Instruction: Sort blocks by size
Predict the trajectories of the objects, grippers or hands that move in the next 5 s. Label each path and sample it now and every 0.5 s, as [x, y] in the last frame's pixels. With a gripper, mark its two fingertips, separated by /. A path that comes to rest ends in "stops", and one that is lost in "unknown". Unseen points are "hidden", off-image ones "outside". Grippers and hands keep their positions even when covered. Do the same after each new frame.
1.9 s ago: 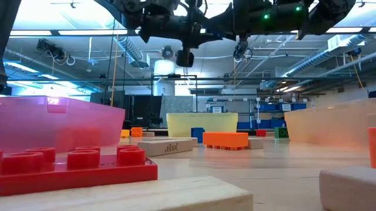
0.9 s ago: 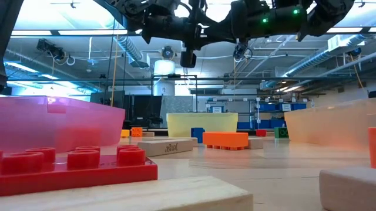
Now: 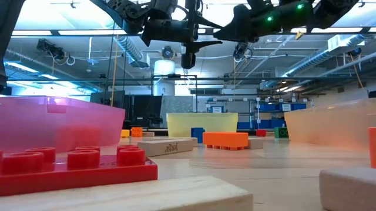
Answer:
robot's left gripper: [223, 40]/[224, 26] [219, 48]/[221, 36] [208, 67]/[212, 61] [198, 71]/[202, 67] [177, 67]/[181, 66] [153, 66]/[158, 64] [127, 61]/[129, 56] [120, 57]/[119, 51] [118, 55]/[115, 49] stops
robot's right gripper: [213, 37]/[217, 38] [253, 58]/[259, 61] [307, 99]/[316, 103] [309, 124]/[322, 125] [304, 118]/[320, 120] [310, 115]/[323, 116] [331, 45]/[347, 47] outside outside outside outside

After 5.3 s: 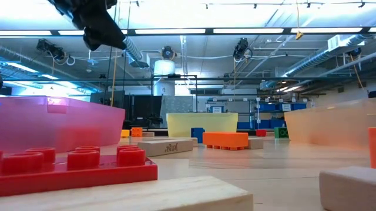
yellow-orange block: hidden [236, 5] hidden hidden hidden hidden hidden hidden hidden [71, 69] hidden
robot's left gripper: [125, 47]/[124, 38] [138, 26]/[137, 13] outside outside outside outside outside outside outside [76, 72]/[73, 67] [41, 107]/[33, 106]
robot's right gripper: outside [223, 2]/[229, 12] outside outside outside outside outside outside outside/[188, 9] outside/[212, 22] outside/[241, 12]

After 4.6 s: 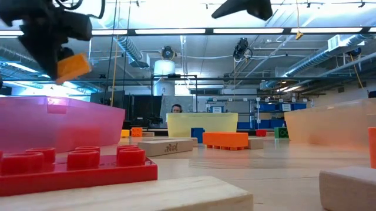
red-orange block: [373, 147] [373, 147] [373, 147] [373, 147] [373, 147] [373, 147] [372, 147] [317, 73] [318, 56] [368, 98] hidden
robot's left gripper: [61, 82]/[57, 78] [38, 112]/[30, 111] [41, 116]/[30, 115] [41, 116]/[30, 115] [47, 116]/[37, 116] [50, 116]/[41, 116] [51, 114]/[42, 114] [58, 93]/[50, 87] [61, 90]/[52, 83] [78, 85]/[72, 77] [79, 85]/[75, 77]
robot's right gripper: outside/[214, 18] outside/[252, 11] outside/[282, 4] outside/[285, 38] outside/[328, 89] outside/[349, 143] outside [284, 75]/[278, 75] [302, 59]/[311, 59] [359, 117]/[373, 118] [347, 118]/outside

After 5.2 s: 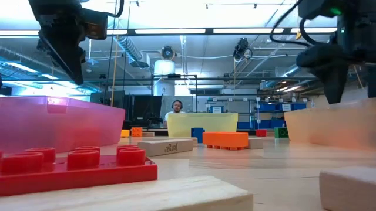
wooden Jenga block: hidden hidden hidden hidden hidden hidden hidden hidden hidden [102, 21] [169, 42]
robot's left gripper: [81, 84]/[79, 75] [103, 75]/[107, 63] [116, 71]/[122, 55] [91, 44]/[81, 27] outside outside outside outside outside [8, 37]/outside [169, 48]/[174, 44]
robot's right gripper: [336, 110]/outside [318, 96]/[345, 101] [319, 96]/[341, 101] [317, 94]/[340, 100] [311, 92]/[334, 99] [304, 90]/[326, 99] [302, 89]/[324, 98] [300, 88]/[322, 97] [299, 87]/[320, 97] [301, 87]/[319, 97] [296, 87]/[312, 96]

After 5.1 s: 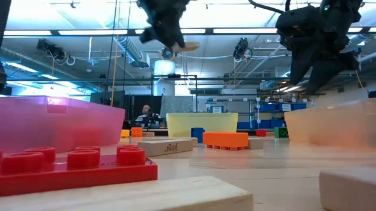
wooden Jenga block: [174, 142] [174, 142] [174, 142] [174, 142] [174, 142] [174, 141] [175, 141] [168, 137] [174, 121] [190, 68] hidden
robot's left gripper: [178, 51]/[182, 47] [197, 97]/[201, 95] [191, 118]/[196, 117] [188, 110]/[195, 108] [185, 81]/[191, 78] [176, 92]/[177, 90] [177, 129]/[173, 129] [172, 147]/[171, 149] [180, 130]/[180, 130] [199, 64]/[200, 62] [200, 95]/[201, 94]
robot's right gripper: [294, 86]/[309, 95] [290, 87]/[306, 96] [287, 87]/[305, 96] [288, 87]/[305, 96] [288, 87]/[303, 96] [293, 86]/[303, 95] [294, 86]/[303, 94] [295, 86]/[303, 94] [294, 85]/[302, 94] [287, 84]/[297, 93] [279, 84]/[292, 93]

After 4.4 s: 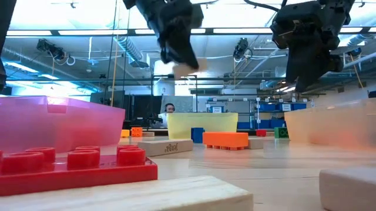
robot's left gripper: [196, 72]/[197, 70] [201, 86]/[202, 85] [196, 111]/[198, 110] [195, 109]/[199, 109] [195, 107]/[201, 103] [183, 77]/[189, 72] [140, 62]/[144, 53] [113, 66]/[114, 56] [103, 76]/[102, 65] [97, 79]/[93, 67] [98, 77]/[95, 64]
robot's right gripper: [289, 84]/[298, 93] [280, 84]/[293, 93] [275, 83]/[290, 92] [275, 84]/[288, 92] [275, 84]/[288, 92] [278, 85]/[289, 93] [251, 57]/[254, 73] [244, 10]/[248, 28] [321, 17]/[338, 26] outside outside

